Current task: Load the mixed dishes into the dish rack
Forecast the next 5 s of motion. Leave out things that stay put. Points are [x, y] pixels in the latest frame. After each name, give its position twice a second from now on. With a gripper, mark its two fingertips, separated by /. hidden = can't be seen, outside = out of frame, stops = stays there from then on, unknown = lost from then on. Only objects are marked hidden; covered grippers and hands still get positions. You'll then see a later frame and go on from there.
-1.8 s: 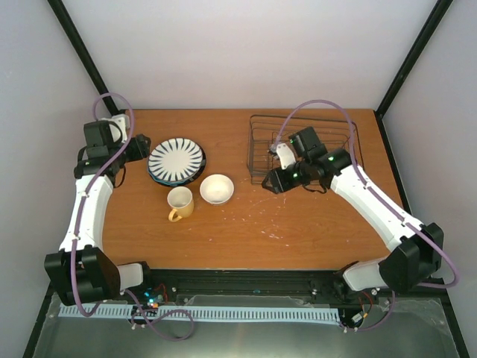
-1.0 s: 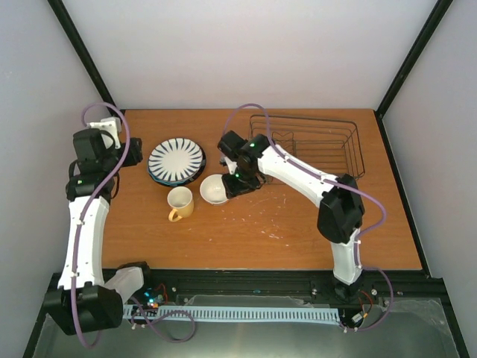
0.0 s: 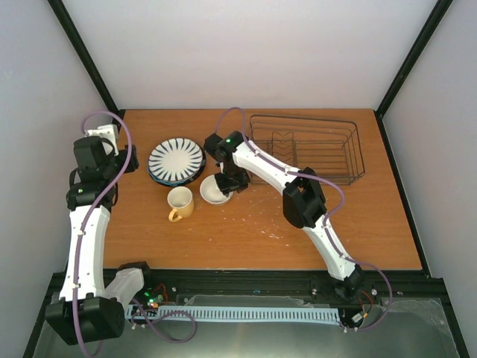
white bowl: [217, 189] [217, 189] [216, 192] [223, 177] [227, 163] [227, 163] [226, 162] [222, 158] [194, 135] [189, 136] [189, 125]
robot's left gripper: [114, 151]/[134, 147] [115, 152]/[135, 149] [118, 152]/[138, 149] [164, 149]/[179, 151] [190, 154]/[204, 158] [207, 158]/[221, 163] [212, 153]/[220, 156] [217, 156]/[220, 157] [178, 118]/[182, 120] [173, 121]/[176, 123] [173, 112]/[176, 113]
robot's right gripper: [227, 196]/[238, 192] [231, 192]/[239, 190] [231, 190]/[232, 189] [241, 169]/[242, 169] [242, 163]/[244, 163] [242, 161]/[244, 161] [241, 161]/[243, 161] [239, 160]/[246, 160] [259, 128]/[268, 136] [236, 104]/[233, 121] [214, 111]/[208, 127]

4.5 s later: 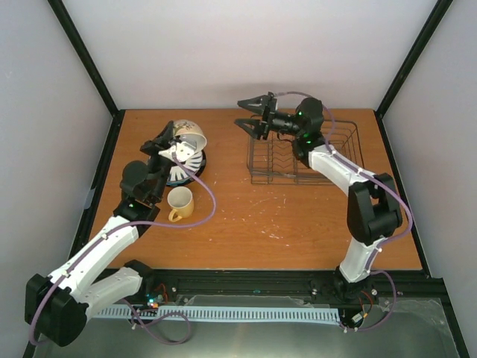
white bowl: [189, 136] [189, 125] [191, 122] [222, 128] [230, 139] [232, 146] [235, 149] [239, 146] [240, 147] [238, 149] [236, 153]
robot's left gripper: [173, 122]/[176, 124] [173, 112]/[176, 113] [172, 107]/[176, 109] [216, 106]/[219, 109] [230, 138]/[232, 139] [231, 141]/[233, 143] [235, 143]/[237, 144] [239, 139]/[241, 141] [241, 141]/[242, 142] [239, 142]/[240, 144] [236, 146]/[238, 147]
robot's right gripper: [237, 104]/[234, 122] [214, 111]/[208, 127] [221, 123]/[218, 137] [249, 145]/[266, 144] [261, 155]/[279, 149] [253, 155]/[267, 155] [251, 153]/[261, 153] [247, 148]/[257, 149] [245, 143]/[254, 145] [242, 145]/[250, 148] [240, 152]/[248, 155]

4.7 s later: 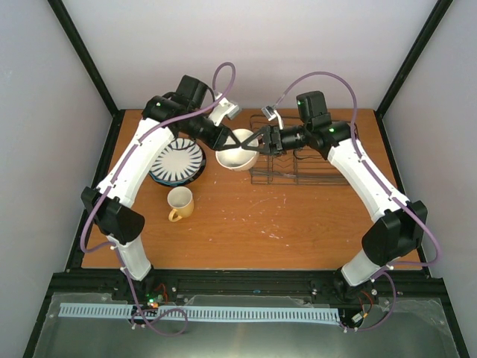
white bowl: [237, 150] [235, 156] [232, 160] [230, 161] [239, 156] [255, 150] [272, 146] [278, 141] [270, 135] stops
robot's left gripper: [238, 144]/[239, 145] [235, 149]/[237, 150] [232, 154]/[233, 155] [230, 153]/[232, 155] [234, 150]/[236, 151] [255, 140]/[257, 141] [271, 127]/[274, 130] [279, 127]/[282, 130] [263, 120]/[265, 121] [268, 125]/[269, 126] [272, 131]/[273, 132]
robot's right gripper: [241, 147]/[248, 150] [238, 157]/[245, 160] [235, 162]/[242, 166] [234, 162]/[241, 166] [239, 160]/[246, 164] [260, 149]/[269, 154] [276, 160]/[278, 162] [283, 156]/[288, 162] [279, 147]/[287, 158] [277, 136]/[283, 148] [275, 130]/[282, 142]

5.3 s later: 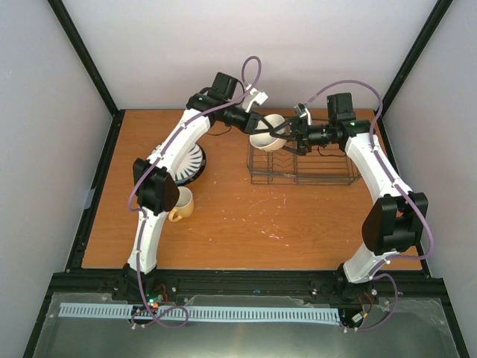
white bowl: [268, 133] [269, 132] [271, 132] [288, 133] [312, 136] hidden hidden [337, 142] [337, 142] [335, 143] hidden
robot's left gripper: [271, 129]/[272, 130] [270, 128]/[271, 129] [270, 127]/[274, 130] [264, 120]/[279, 130] [234, 101]/[256, 112] [190, 104]/[214, 108] [167, 109]/[192, 111] [157, 114]/[181, 114] [156, 115]/[180, 115] [155, 117]/[179, 117] [153, 118]/[178, 119]
robot's right gripper: [270, 134]/[277, 145] [271, 137]/[276, 146] [273, 136]/[280, 145] [288, 136]/[297, 145] [313, 142]/[329, 149] [331, 154]/[353, 152] [328, 152]/[346, 146] [328, 155]/[344, 147] [327, 155]/[344, 147] [325, 156]/[341, 149] [315, 166]/[337, 155]

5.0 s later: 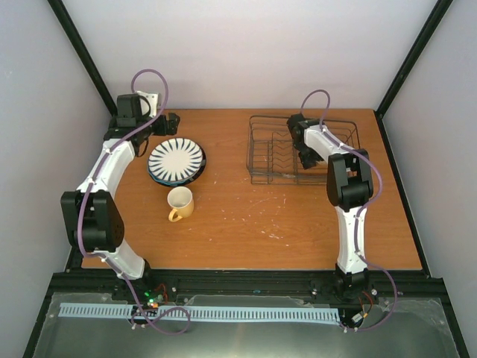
white bowl: hidden [313, 150] [304, 148] stops
yellow mug: [180, 203] [180, 203] [180, 203] [180, 203] [180, 203] [180, 203] [180, 203] [180, 203] [188, 162] [197, 108] [213, 96]
robot's left gripper: [153, 118]/[178, 119] [152, 117]/[177, 118] [156, 119]/[180, 121] [167, 127]/[177, 130] [165, 183]/[175, 188] [156, 202]/[166, 207] [162, 189]/[171, 192] [170, 191]/[175, 193] [177, 185]/[178, 185] [176, 107]/[177, 107] [197, 98]/[198, 98]
robot's right gripper: [315, 165]/[338, 155] [301, 163]/[326, 154] [296, 159]/[322, 153] [297, 122]/[324, 121] [281, 152]/[303, 150] [284, 152]/[307, 149] [285, 152]/[308, 149] [284, 153]/[307, 149] [286, 150]/[305, 147] [278, 123]/[287, 128] [248, 121]/[244, 124]

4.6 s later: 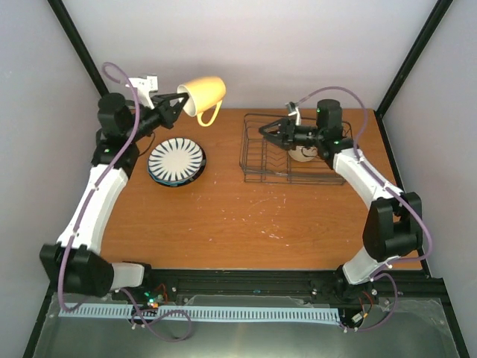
yellow mug: [203, 98] [216, 95] [230, 92] [238, 93] [256, 93] [290, 87] [323, 111] [335, 140] [334, 144] stops
robot's left gripper: [185, 95]/[186, 95] [200, 94]/[201, 94] [214, 92]/[214, 92] [226, 95]/[226, 95] [228, 94]/[230, 94] [211, 87]/[231, 87] [188, 103]/[215, 105] [175, 116]/[202, 116] [162, 116]/[189, 116] [159, 114]/[185, 113] [158, 115]/[184, 113]
robot's right gripper: [259, 130]/[263, 136] [248, 121]/[242, 126] [246, 115]/[240, 119] [242, 113]/[238, 117] [240, 113]/[239, 114] [268, 99]/[269, 100] [322, 132]/[326, 132] [339, 155]/[343, 154] [331, 156]/[335, 156] [333, 158]/[336, 158] [326, 161]/[333, 161]

